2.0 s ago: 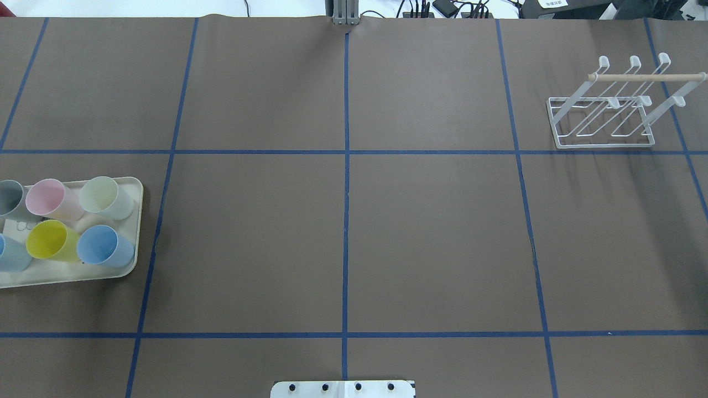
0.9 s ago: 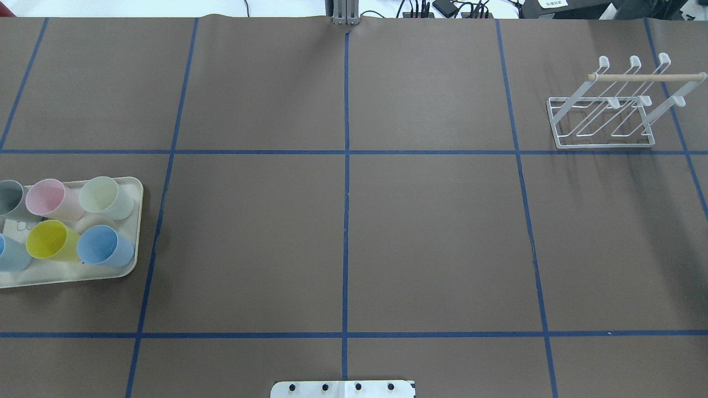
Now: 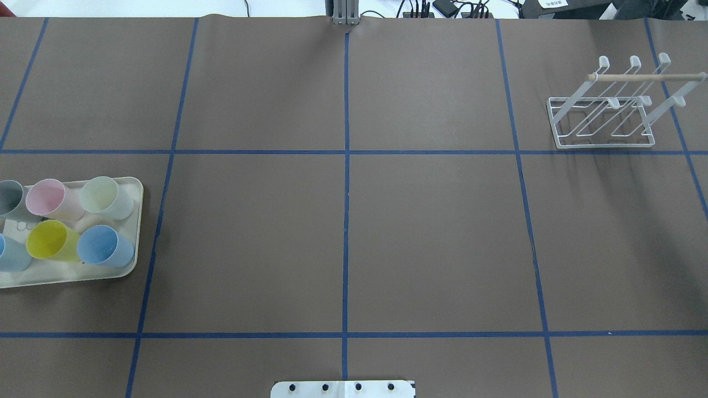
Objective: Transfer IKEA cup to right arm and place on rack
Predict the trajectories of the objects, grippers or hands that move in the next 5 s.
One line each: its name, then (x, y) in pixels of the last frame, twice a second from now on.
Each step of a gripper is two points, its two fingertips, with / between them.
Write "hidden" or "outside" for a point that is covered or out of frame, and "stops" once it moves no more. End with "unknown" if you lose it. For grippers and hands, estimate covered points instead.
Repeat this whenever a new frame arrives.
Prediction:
grey cup: (16, 202) (16, 202) (16, 202) (15, 202) (13, 202) (11, 192) (5, 139) (12, 89) (70, 48) (149, 38) (198, 30)
robot's left gripper: outside outside outside outside/(10, 197) outside/(9, 199) outside outside outside (43, 49)/(44, 49) (140, 52)/(140, 52) (203, 47)/(203, 45)
robot's right gripper: outside outside outside outside (707, 116)/outside (699, 110)/outside (650, 91)/(690, 88) (580, 65)/(624, 66) (503, 47)/(547, 58) (429, 43)/(466, 69) (362, 49)/(390, 85)

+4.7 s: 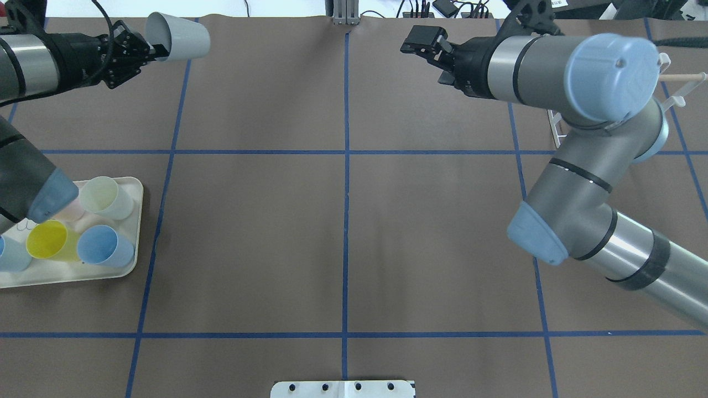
grey cup: (178, 38) (208, 26) (238, 15) (263, 16) (280, 29) (293, 40) (303, 53) (307, 60) (311, 65) stops
robot's left gripper: (167, 53)/(168, 52) (220, 37)/(220, 35) (246, 29)/(246, 28) (274, 43)/(273, 42) (283, 54)/(283, 53) (302, 69)/(302, 68) (310, 80)/(309, 78) (313, 83)/(312, 82) (316, 90)/(316, 89) (318, 90)/(318, 89) (320, 96)/(316, 89)
robot's right gripper: (404, 48)/(438, 77) (345, 44)/(368, 83) (315, 9)/(332, 58) (307, 14)/(325, 62) (309, 20)/(326, 67) (311, 25)/(329, 70) (311, 26)/(330, 71) (312, 27)/(330, 71) (312, 28)/(329, 71) (311, 28)/(329, 71) (312, 32)/(326, 65)

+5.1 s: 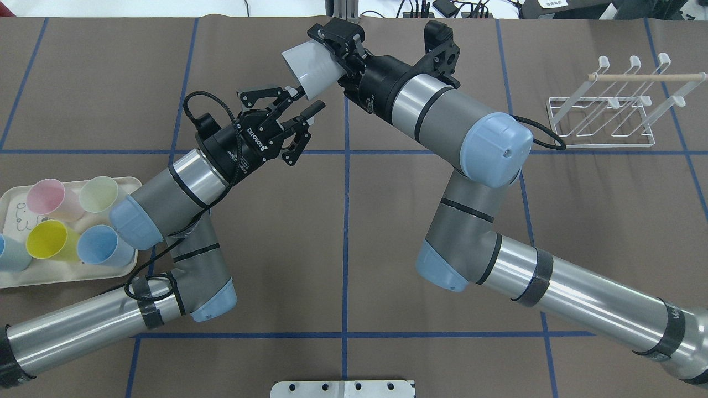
grey cup: (313, 66) (326, 54) (419, 32) (527, 16) (634, 41) (689, 73) (698, 90) (698, 92) (696, 92) stops
robot's left gripper: (321, 100)/(313, 85) (323, 119)/(295, 73) (315, 108)/(291, 62) (291, 96)/(280, 51) (260, 101)/(264, 63) (245, 107)/(256, 73) (241, 112)/(253, 80) (235, 117)/(246, 86) (232, 119)/(243, 88) stops
robot's right gripper: (313, 32)/(326, 64) (324, 20)/(336, 53) outside/(417, 15) outside/(538, 4) (633, 10)/(662, 17) (687, 47)/outside (696, 63)/outside (692, 62)/outside (693, 66)/outside (691, 70)/outside (684, 75)/outside

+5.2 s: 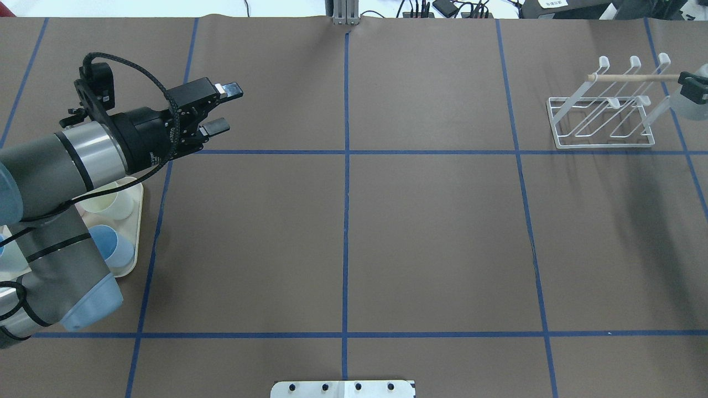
grey cup: (691, 97) (690, 97) (689, 96) (685, 102) (678, 110) (672, 118) stops
robot's left gripper: (228, 122)/(239, 91) (227, 122)/(238, 91) (227, 123)/(239, 92) (227, 123)/(239, 92) (227, 123)/(239, 92) (227, 123)/(238, 92) (222, 125)/(233, 95) (157, 144)/(175, 129) (53, 147)/(83, 148) (5, 149)/(42, 163) (4, 155)/(41, 170)
robot's right gripper: (682, 76)/outside (680, 76)/outside (681, 74)/outside (680, 77)/outside (680, 80)/outside (676, 83)/outside (671, 83)/outside (660, 89)/(703, 81) (626, 82)/(665, 80) (545, 65)/(576, 78) (500, 72)/(529, 89)

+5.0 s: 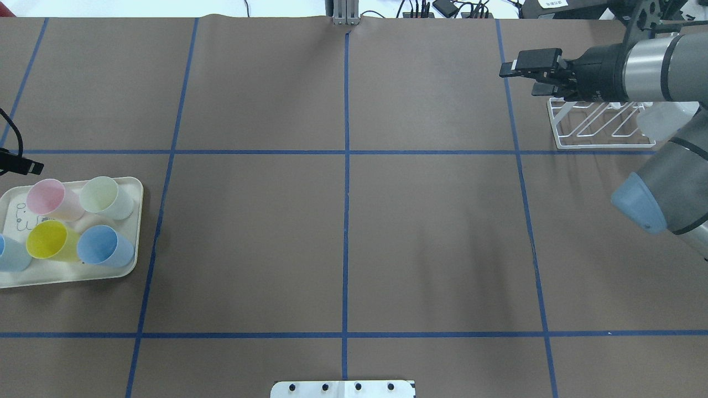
pink cup: (54, 199) (54, 199) (54, 199) (54, 199) (54, 199) (48, 189) (67, 157) (102, 113) (137, 69) (208, 55) (249, 44)
robot's left gripper: (3, 155)/(40, 170) (5, 164)/(39, 177) (19, 176)/(48, 189) (30, 184)/(53, 196) (37, 191)/(51, 197) (41, 186)/(41, 187) (2, 145)/(3, 146) (30, 83)/(31, 83) (110, 72)/(111, 71) (210, 77)/(210, 76) (248, 66)/(247, 65)
robot's right gripper: (501, 72)/(531, 89) (490, 72)/(520, 91) (489, 74)/(518, 92) (489, 74)/(518, 92) (488, 74)/(517, 93) (486, 73)/(516, 91) (484, 71)/(514, 90) (481, 68)/(511, 87) (481, 66)/(510, 86) (463, 49)/(490, 77) (402, 27)/(427, 65)

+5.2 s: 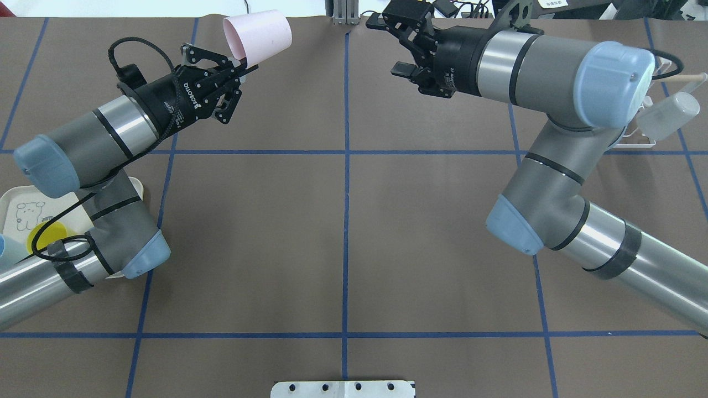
pink cup: (258, 36) (275, 26) (302, 40) (322, 53) (334, 61) (341, 68) (344, 72) (347, 76) (348, 79) stops
robot's left gripper: (256, 61)/(255, 60) (275, 53)/(274, 51) (301, 68)/(301, 67) (321, 81)/(321, 79) (335, 86)/(335, 85) (341, 94)/(341, 93) (343, 97)/(343, 96) (346, 103)/(345, 101) (350, 107)/(350, 106) (354, 118)/(345, 99) (353, 136)/(331, 88)
robot's right gripper: (369, 23)/(392, 67) (341, 20)/(359, 69) (344, 27)/(359, 73) (343, 30)/(358, 75) (342, 32)/(358, 77) (342, 33)/(357, 78) (342, 35)/(357, 79) (342, 36)/(358, 81) (342, 38)/(358, 81) (344, 46)/(355, 76) (347, 37)/(358, 68)

